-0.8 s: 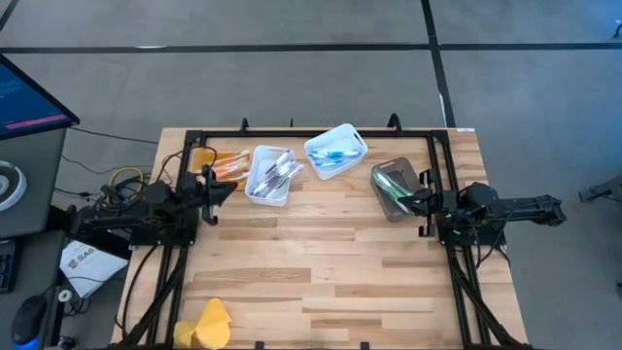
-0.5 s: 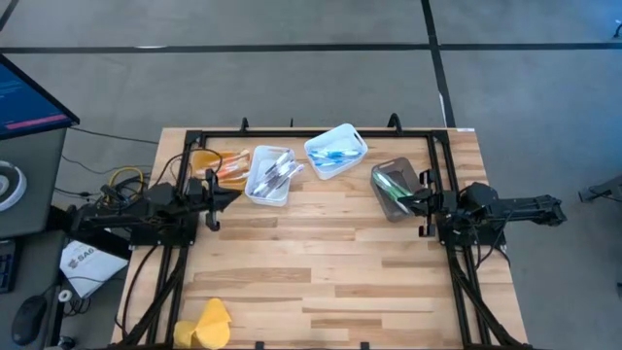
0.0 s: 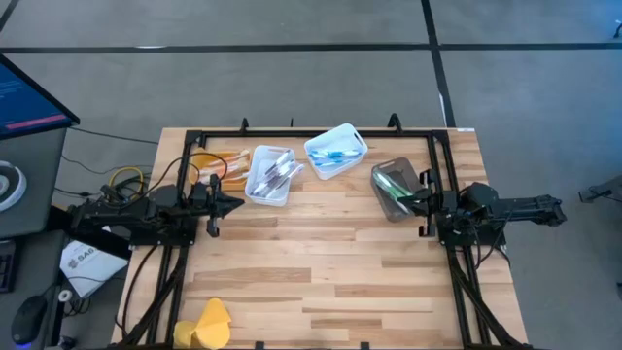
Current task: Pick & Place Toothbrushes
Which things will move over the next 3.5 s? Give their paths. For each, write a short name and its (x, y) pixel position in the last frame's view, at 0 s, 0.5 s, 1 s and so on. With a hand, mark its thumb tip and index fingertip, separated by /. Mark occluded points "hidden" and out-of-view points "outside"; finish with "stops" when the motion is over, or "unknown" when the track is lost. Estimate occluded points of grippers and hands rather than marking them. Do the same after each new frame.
human hand: outside outside outside outside (0, 345)/(13, 324) (1, 339)/(16, 318) (2, 332)/(19, 312) (3, 328)/(20, 308)

